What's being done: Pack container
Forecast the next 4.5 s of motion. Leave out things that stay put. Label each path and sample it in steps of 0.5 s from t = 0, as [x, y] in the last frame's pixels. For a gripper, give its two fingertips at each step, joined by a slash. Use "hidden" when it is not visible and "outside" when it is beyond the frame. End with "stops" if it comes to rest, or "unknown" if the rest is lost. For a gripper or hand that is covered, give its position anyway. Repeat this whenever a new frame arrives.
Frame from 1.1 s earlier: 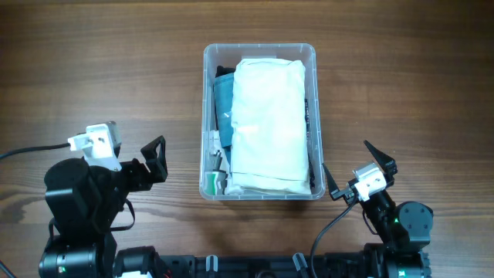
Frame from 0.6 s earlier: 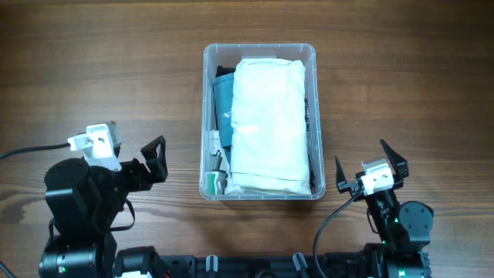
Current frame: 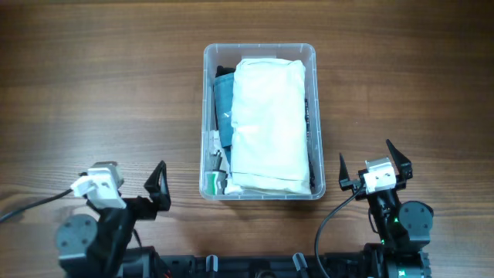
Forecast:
robot's left gripper: [121, 162]/[165, 160] [134, 146]/[173, 148] stops

